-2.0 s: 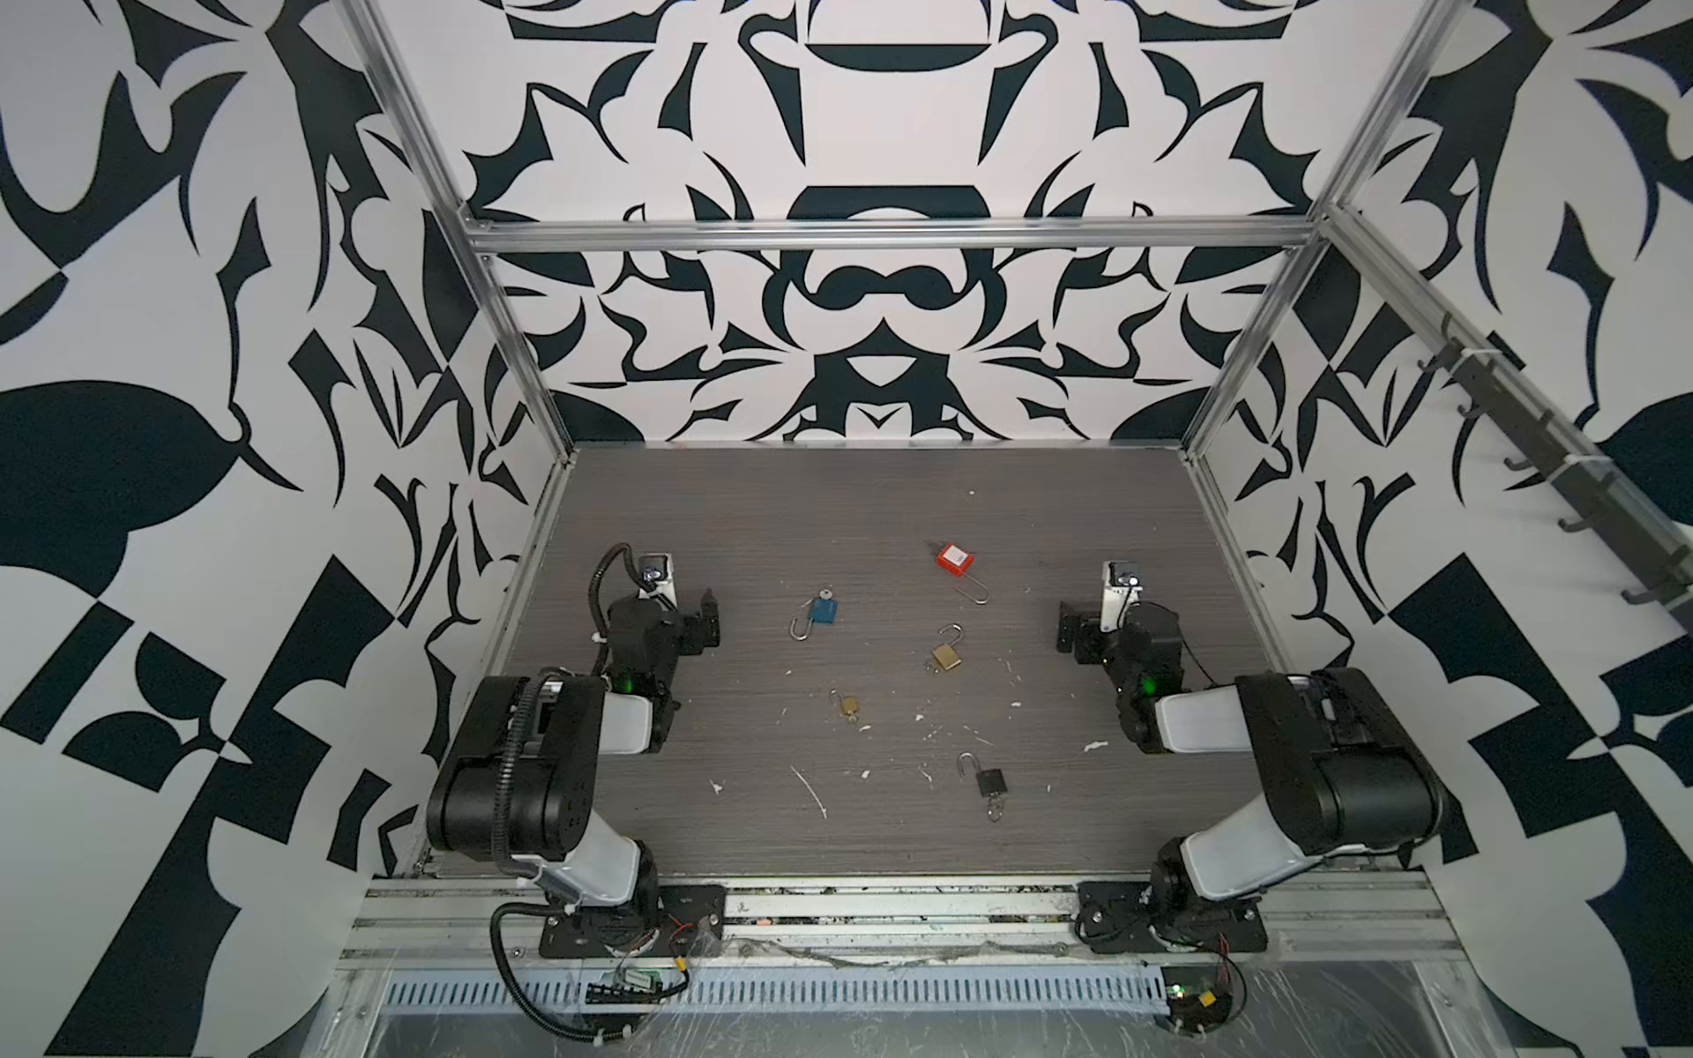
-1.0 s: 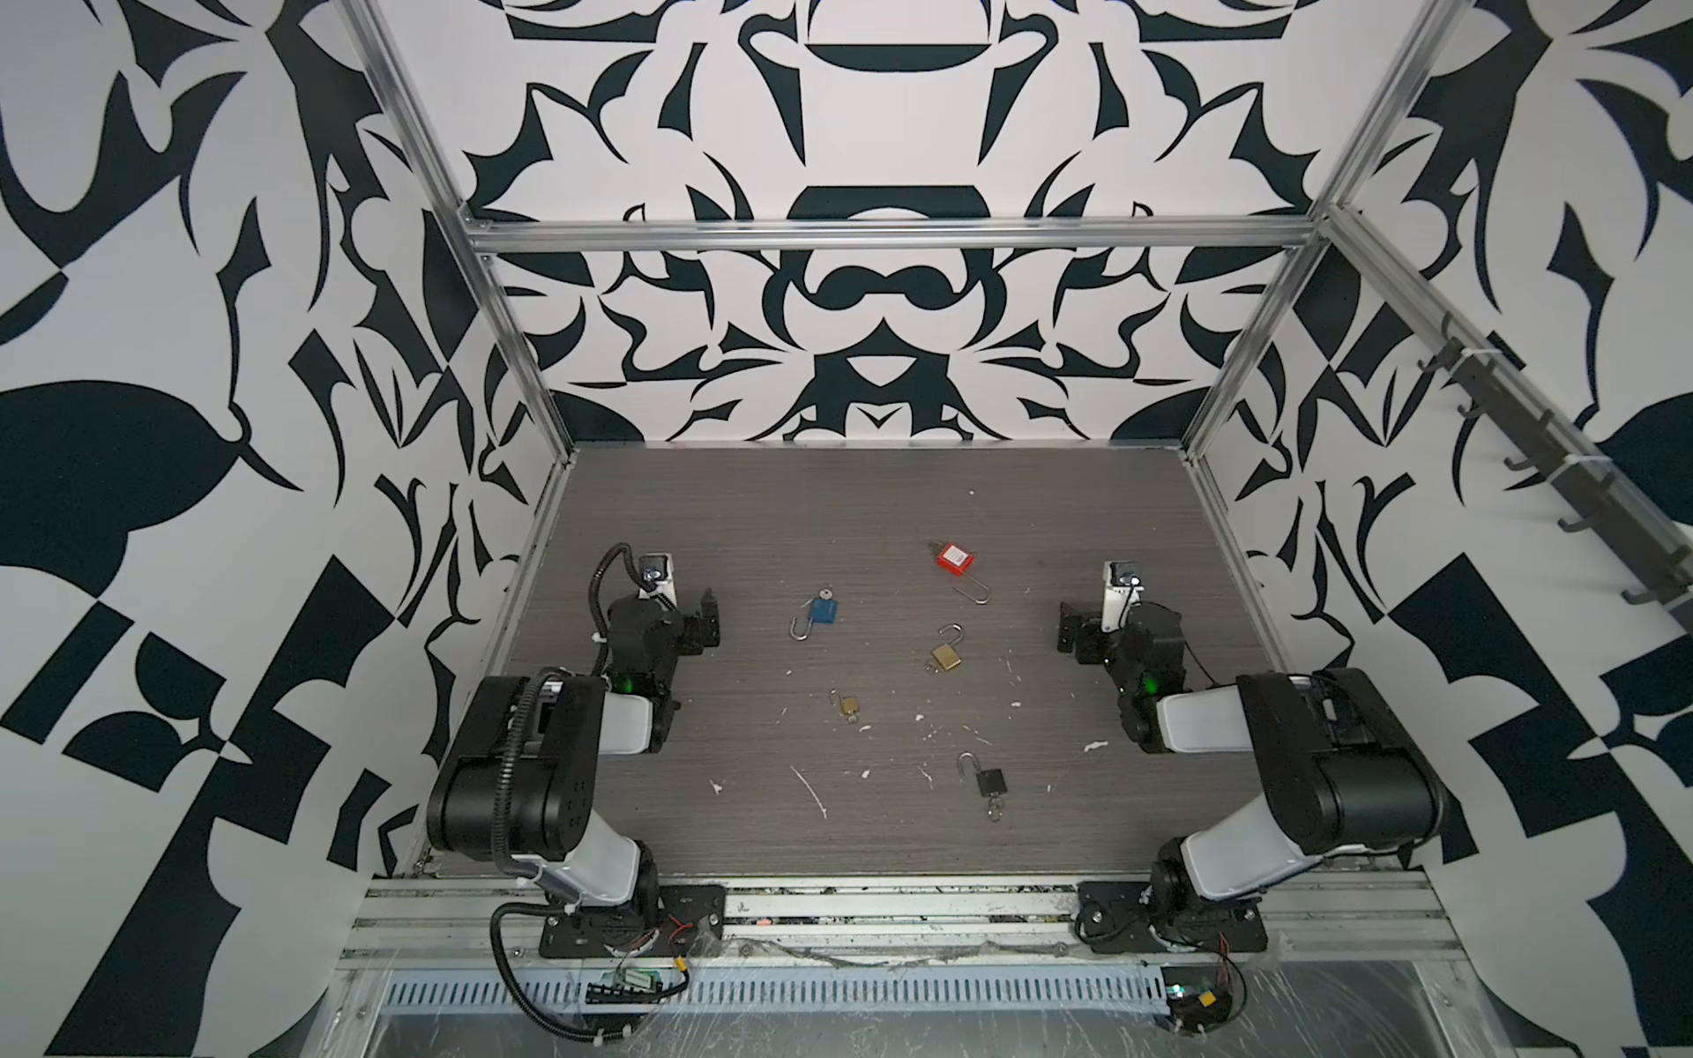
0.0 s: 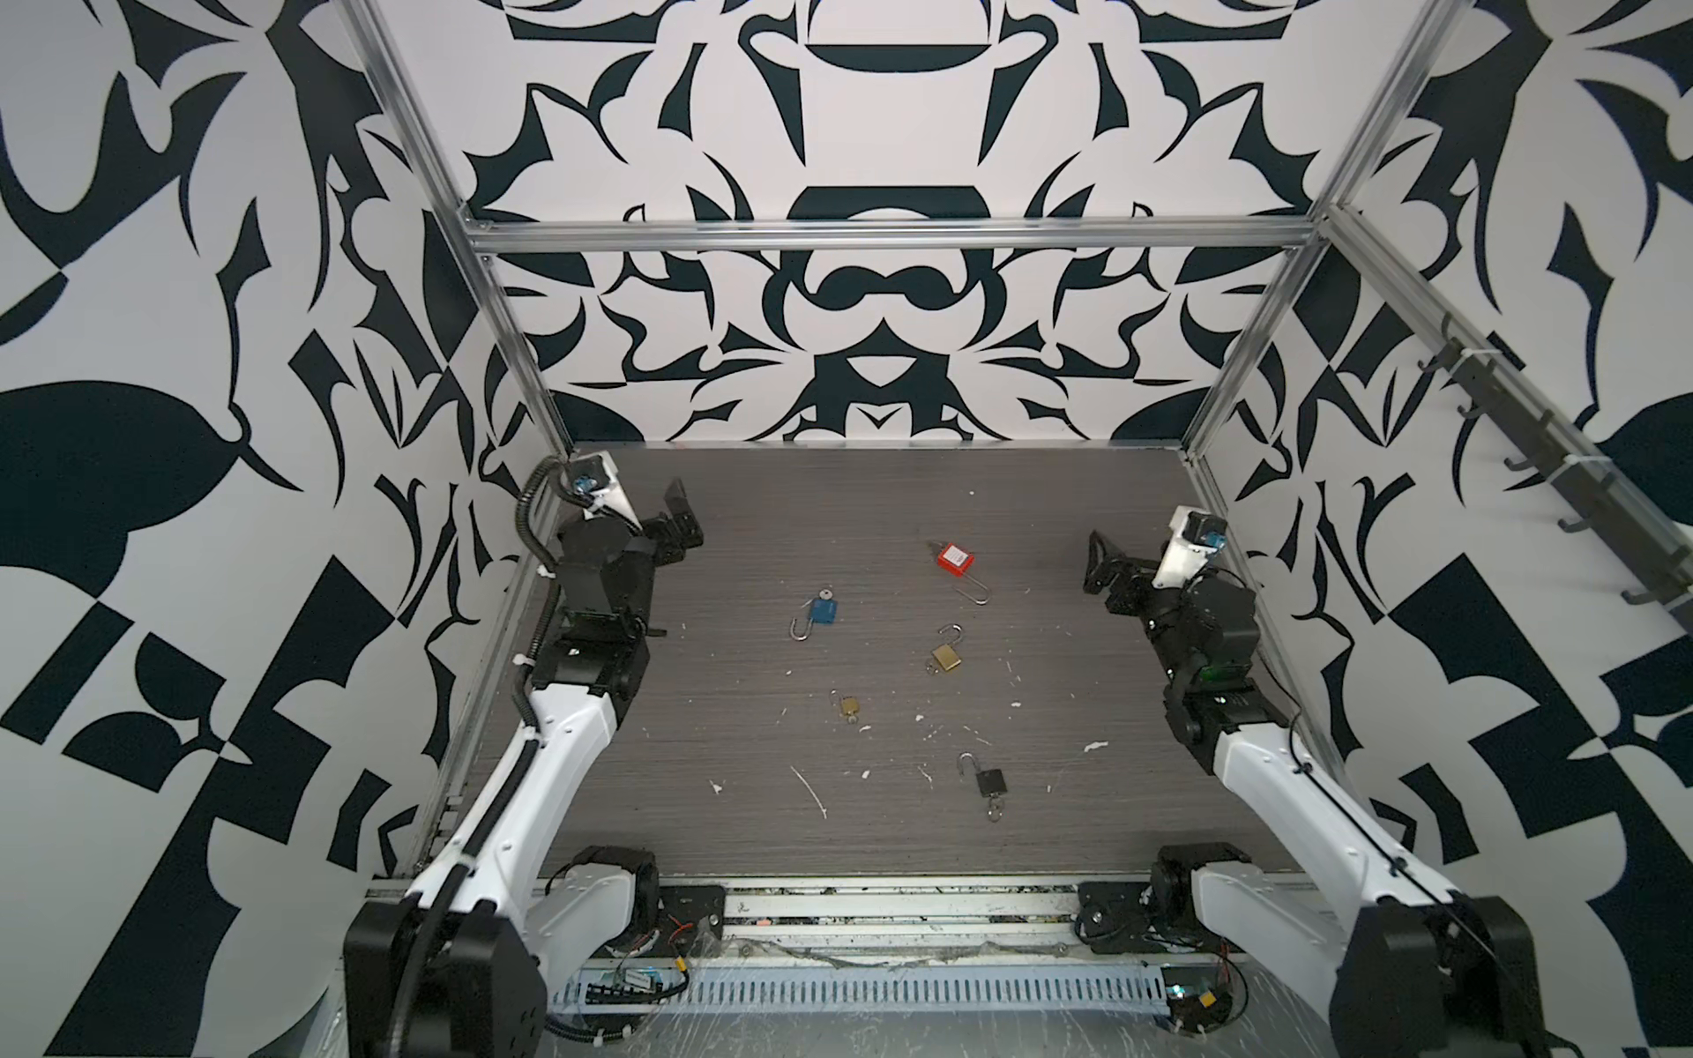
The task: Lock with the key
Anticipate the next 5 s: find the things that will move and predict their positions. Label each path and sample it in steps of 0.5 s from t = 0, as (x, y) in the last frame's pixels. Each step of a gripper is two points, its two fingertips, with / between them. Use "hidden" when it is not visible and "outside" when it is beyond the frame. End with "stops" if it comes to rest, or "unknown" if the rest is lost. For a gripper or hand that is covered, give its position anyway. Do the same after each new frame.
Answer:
robot's left gripper: (602, 502)/(677, 484) (636, 526)/(698, 494) (723, 565)/(787, 543) (744, 633)/(813, 613) (762, 660)/(827, 645) (766, 659)/(824, 649) (762, 649)/(817, 642) (742, 627)/(795, 619) (721, 586)/(771, 573) (724, 576)/(781, 551) (776, 614)/(823, 571)
robot's right gripper: (1097, 535)/(1163, 545) (1069, 518)/(1118, 538) (960, 568)/(1010, 556) (904, 645)/(943, 595) (891, 669)/(924, 610) (894, 669)/(927, 609) (896, 671)/(929, 611) (897, 670)/(929, 610) (900, 677)/(931, 616) (895, 675)/(927, 614) (889, 690)/(921, 628)

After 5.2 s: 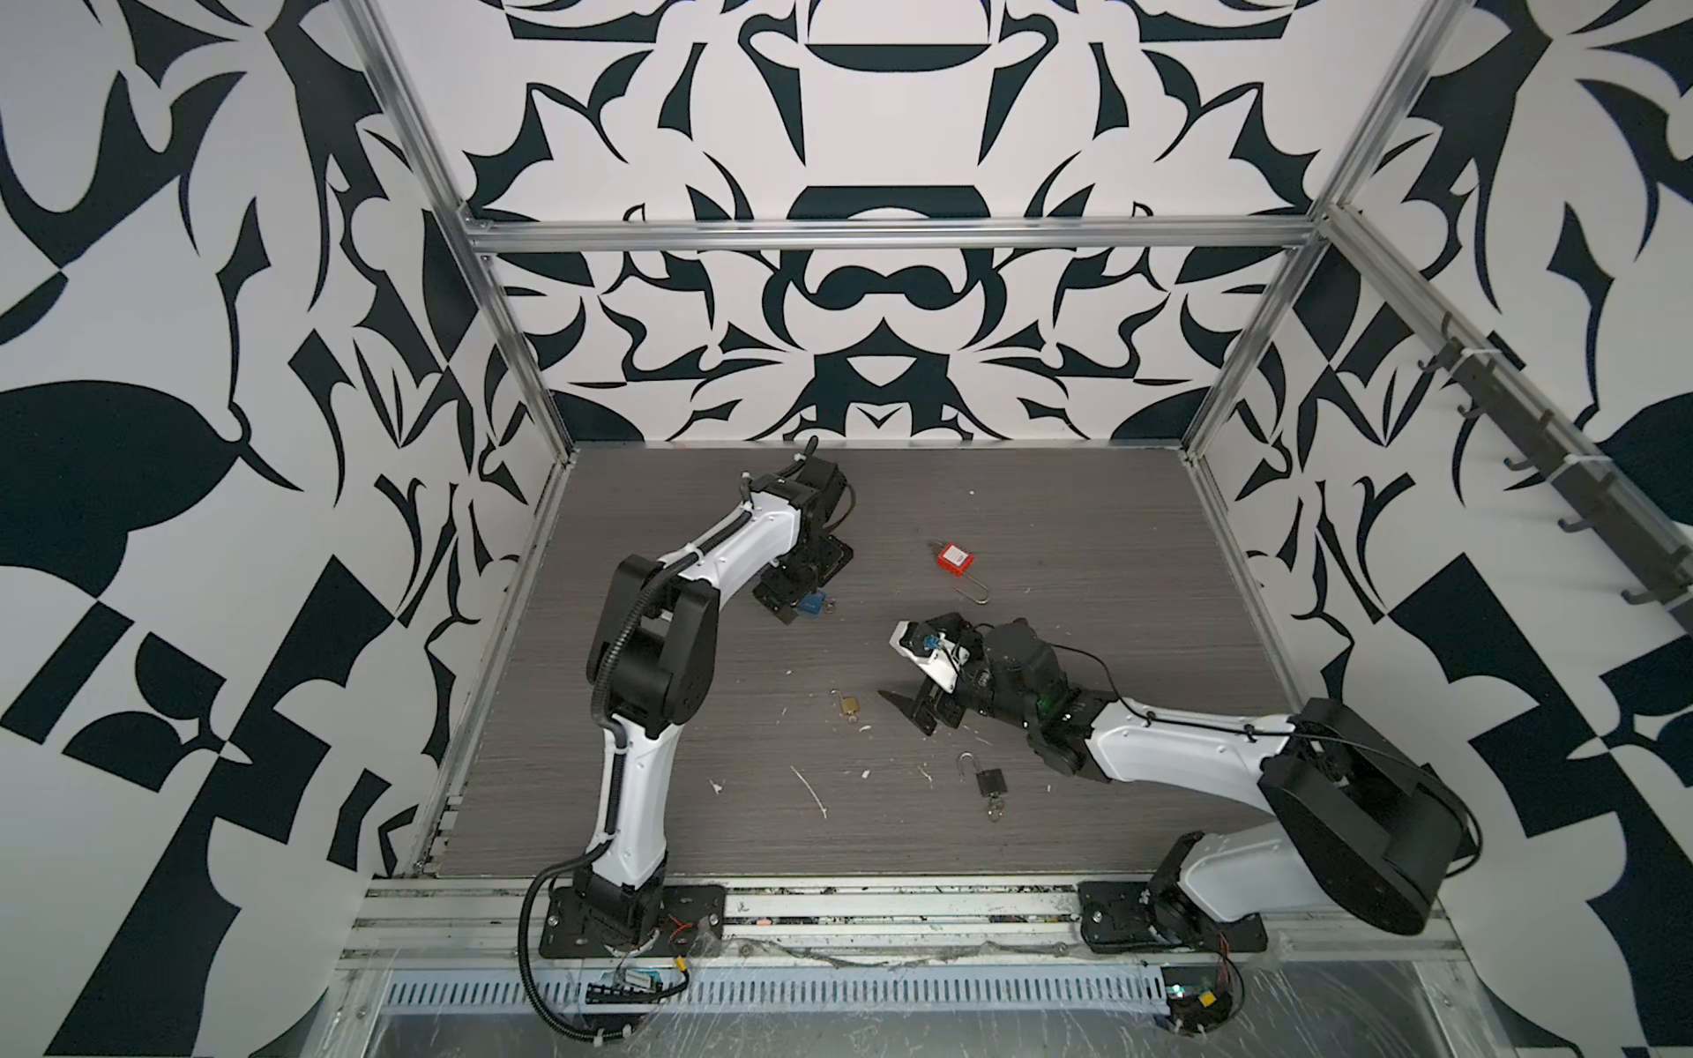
blue padlock with key: (812, 600) (812, 600) (812, 600) (812, 600) (812, 600) hidden hidden (841, 543) (860, 577) (879, 611) (887, 624)
robot's left gripper: (788, 616)/(830, 574) (793, 613)/(826, 575) (797, 619)/(826, 585) (802, 618)/(823, 593) (803, 615)/(822, 594) (803, 610)/(817, 595) (798, 570)/(822, 564) (827, 551)/(849, 560) (857, 606)/(869, 630) (877, 610)/(887, 636) (880, 612)/(890, 637)
robot's right gripper: (882, 691)/(914, 628) (878, 693)/(910, 630) (878, 697)/(909, 633) (878, 695)/(910, 632) (880, 697)/(911, 634) (886, 696)/(918, 634) (914, 578)/(979, 540) (969, 521)/(1034, 509) (915, 602)/(950, 571) (903, 641)/(936, 596) (908, 638)/(940, 600)

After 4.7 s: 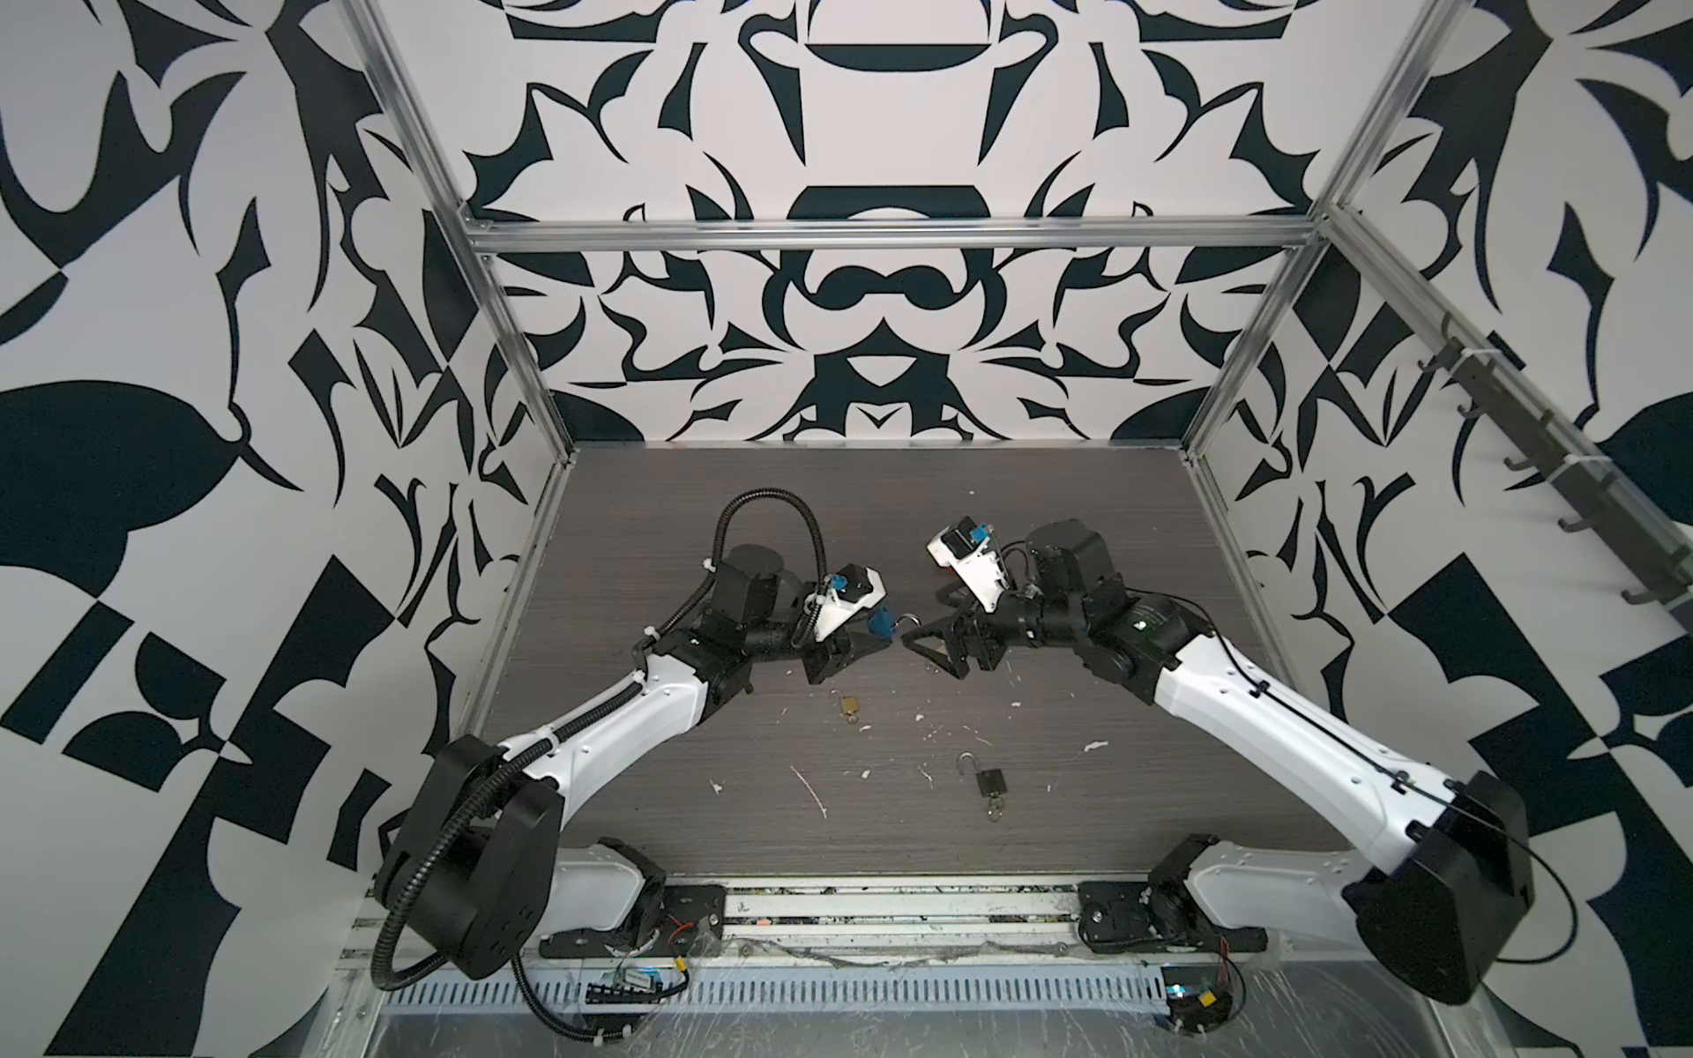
robot's right gripper: (904, 639)/(936, 598) (913, 630)/(947, 594) (921, 610)/(959, 576) (933, 574)/(983, 547) (911, 580)/(959, 587) (904, 597)/(940, 612) (893, 602)/(915, 615) (888, 602)/(906, 613) (896, 606)/(900, 609) stops

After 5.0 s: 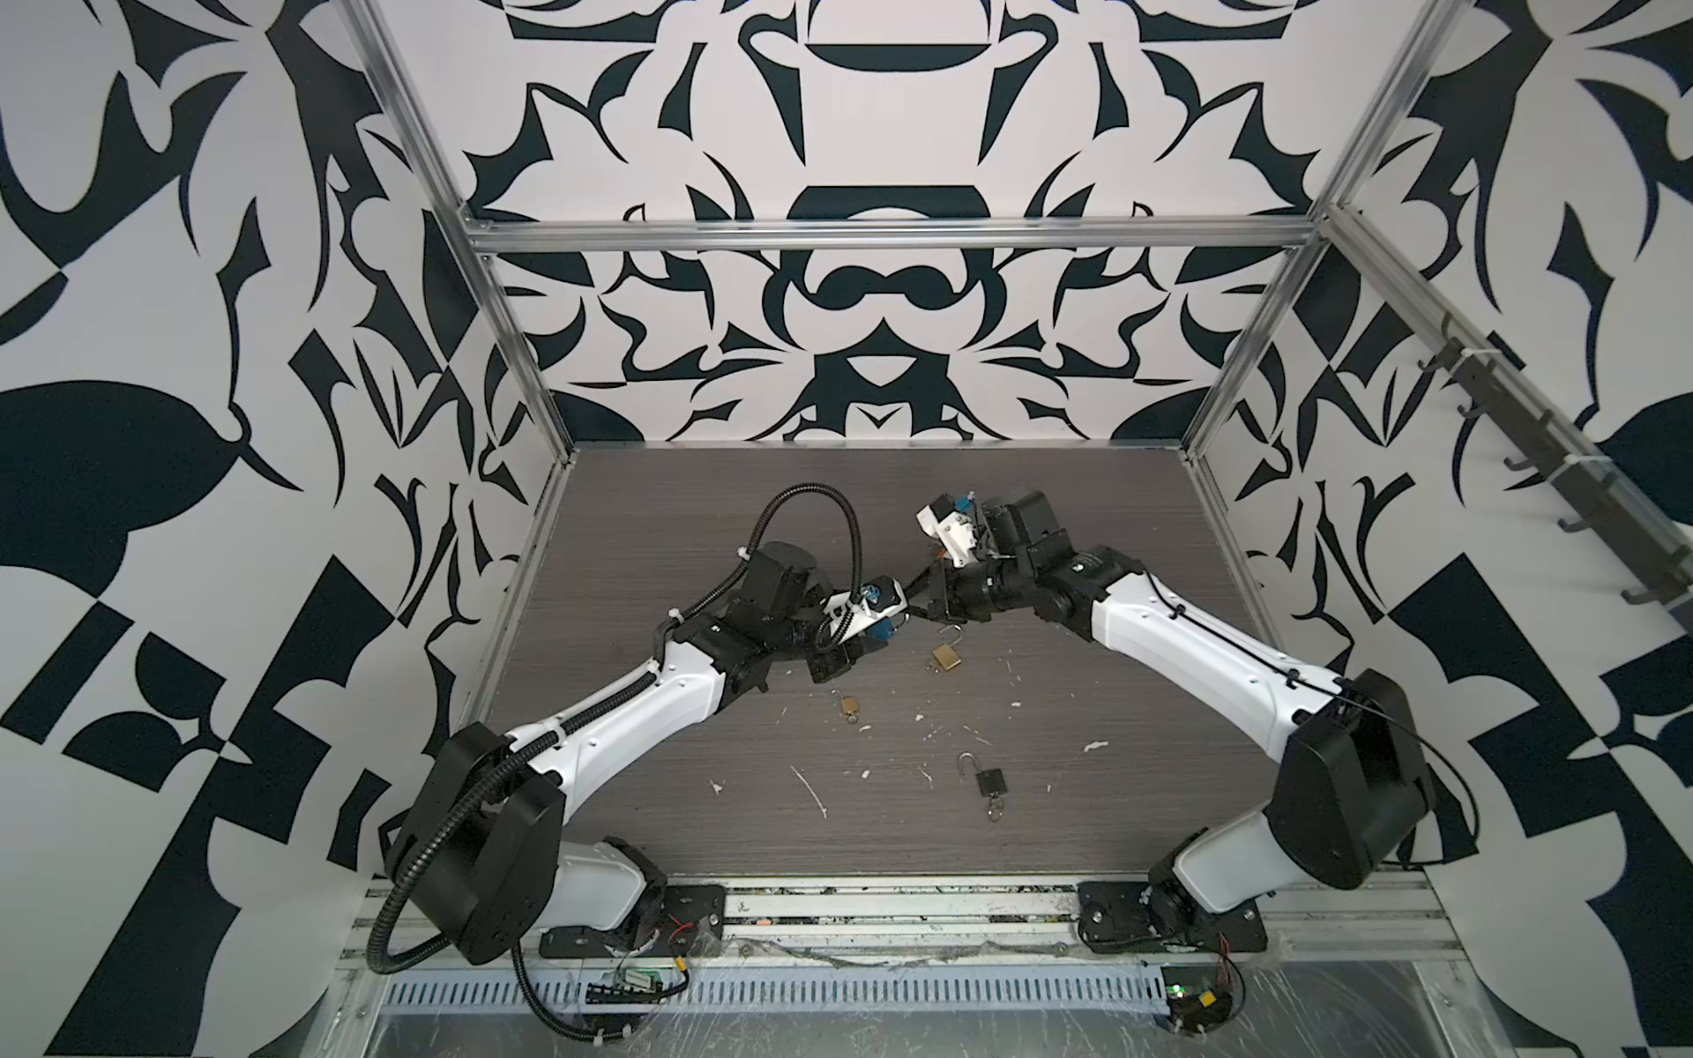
robot's left gripper: (877, 617)/(886, 643) (876, 617)/(886, 643) (877, 620)/(888, 644) (877, 616)/(890, 639) (872, 608)/(885, 630) (868, 606)/(882, 627) (866, 602)/(881, 621) (864, 601)/(879, 620) (860, 596)/(876, 614) stops
robot's right gripper: (891, 605)/(893, 605) (890, 606)/(892, 606) (888, 607)/(890, 608) (887, 602)/(889, 602) (880, 595)/(883, 595) (875, 595)/(877, 595) (873, 592)/(875, 592) (869, 593)/(870, 593) stops

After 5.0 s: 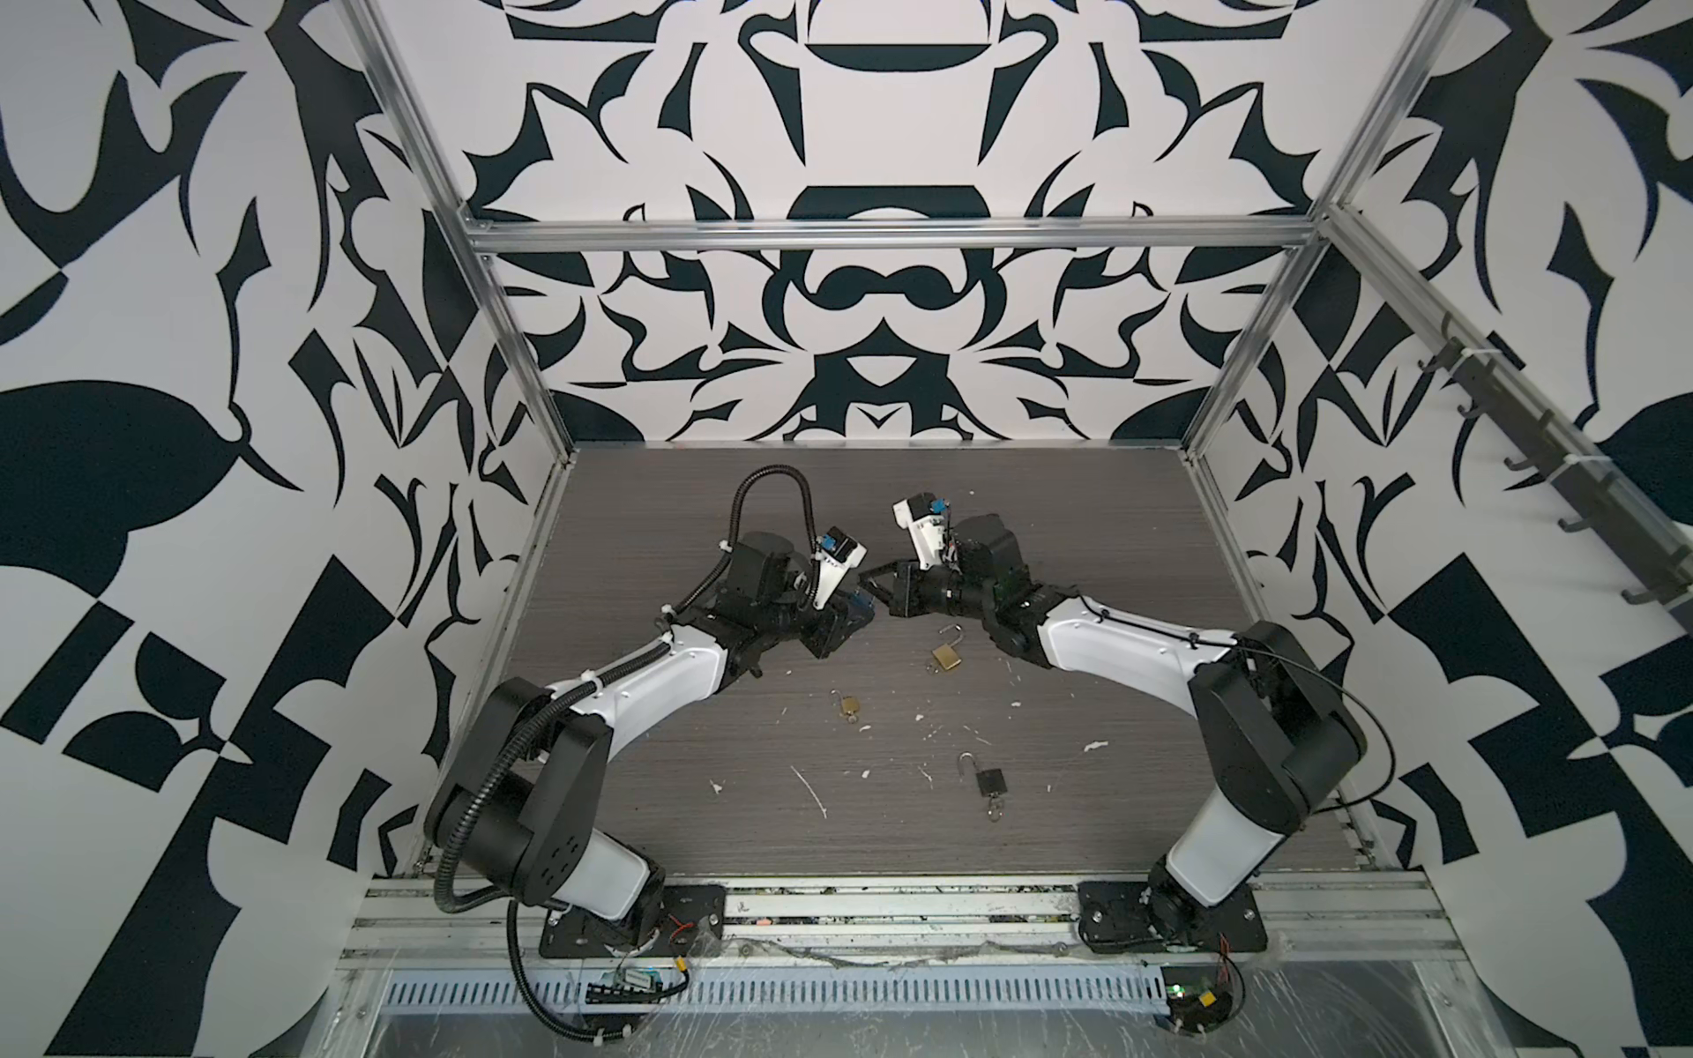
blue padlock with key: (857, 606) (857, 606) (861, 632) (862, 658) (885, 707) hidden hidden hidden hidden hidden (876, 622)
robot's left gripper: (854, 594)/(871, 608) (853, 594)/(869, 608) (865, 610)/(874, 634) (871, 642)/(874, 670) (874, 637)/(874, 639) (850, 598)/(858, 617) (726, 542)/(801, 566) (694, 586)/(770, 586) (683, 590)/(758, 586) (691, 581)/(766, 577) (688, 577)/(764, 577)
robot's right gripper: (857, 588)/(859, 588) (855, 589)/(857, 589) (866, 605)/(868, 605) (877, 647)/(879, 647) (890, 667)/(900, 666) (911, 659)/(931, 656) (884, 772)/(918, 731) (883, 769)/(909, 726) (890, 760)/(904, 740) (879, 624)/(902, 620) (866, 624)/(889, 625)

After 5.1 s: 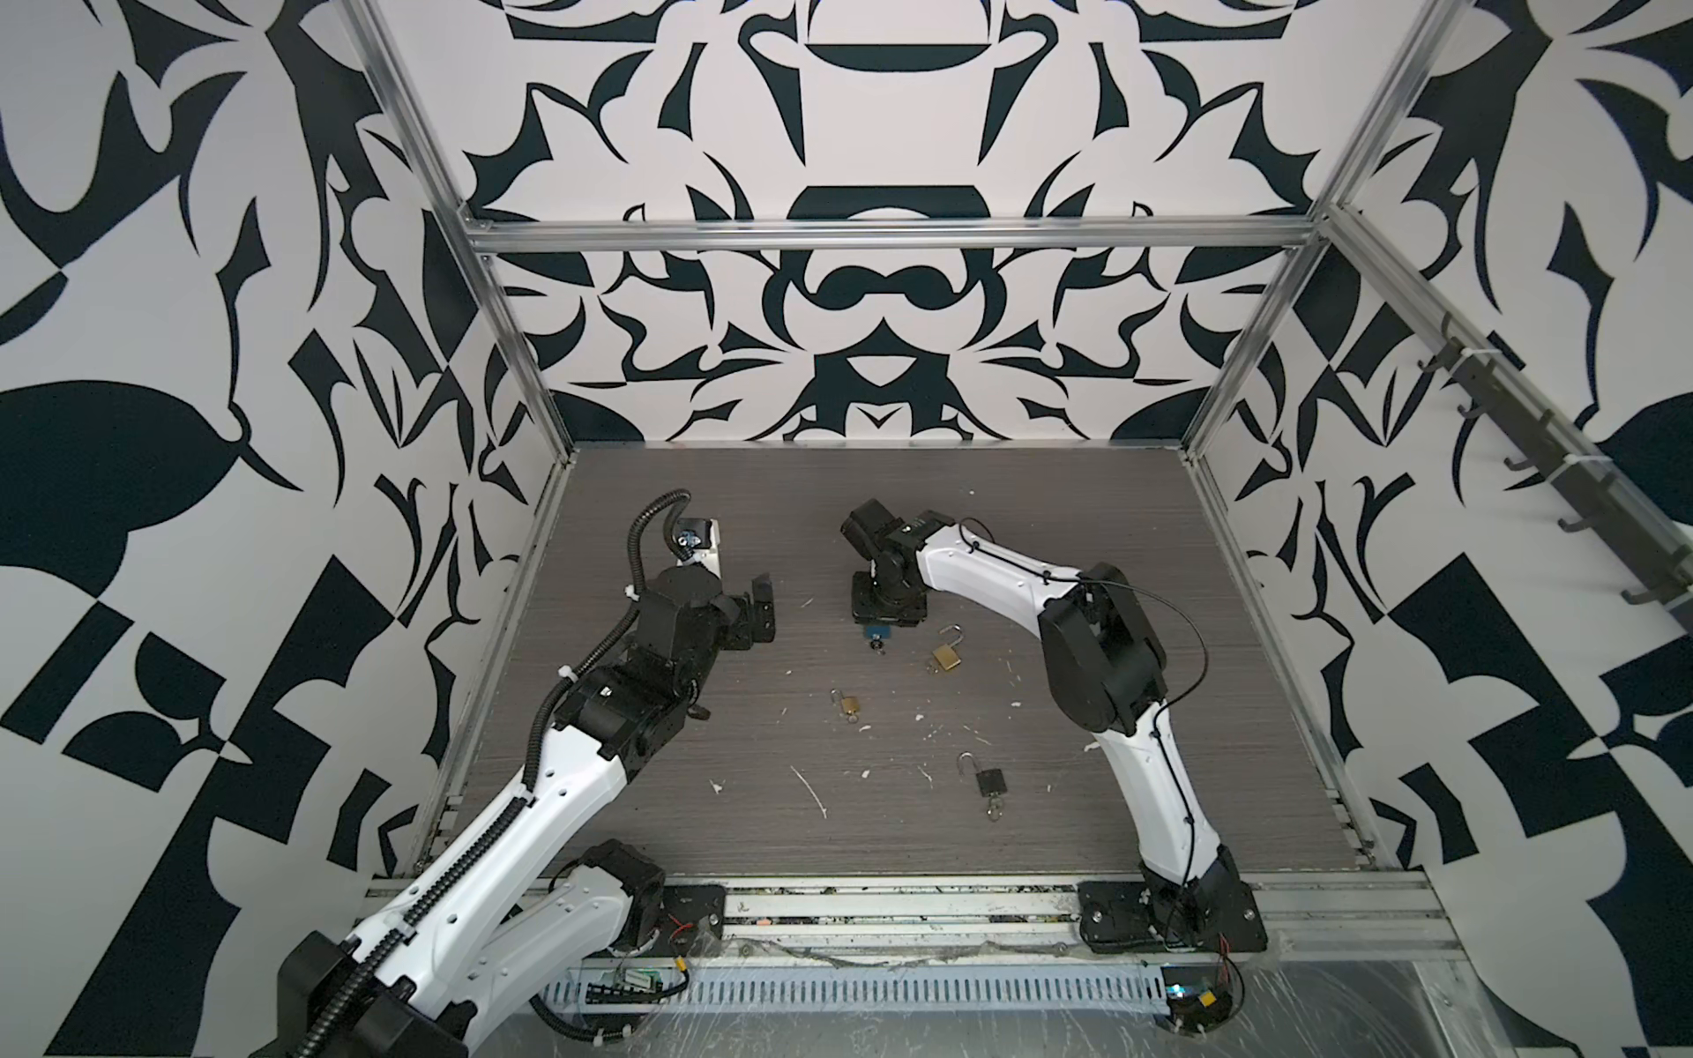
blue padlock with key: (876, 622) (876, 622) (876, 622) (876, 622) hidden hidden (894, 600) (897, 655) stops
robot's left gripper: (688, 577)/(765, 578) (704, 573)/(779, 571) (806, 594)/(866, 585) (852, 624)/(900, 621) (860, 629)/(893, 627) (868, 625)/(891, 625) (883, 586)/(900, 605) (893, 627)/(894, 656) stops
robot's right gripper: (862, 619)/(890, 620) (891, 577)/(937, 585) (972, 647)/(1028, 637) (954, 651)/(1003, 628) (952, 654)/(1001, 629) (957, 644)/(1009, 621) (1011, 523)/(1063, 531) (940, 612)/(969, 616) (921, 649)/(942, 643) (922, 654)/(935, 649) (926, 649)/(928, 648)

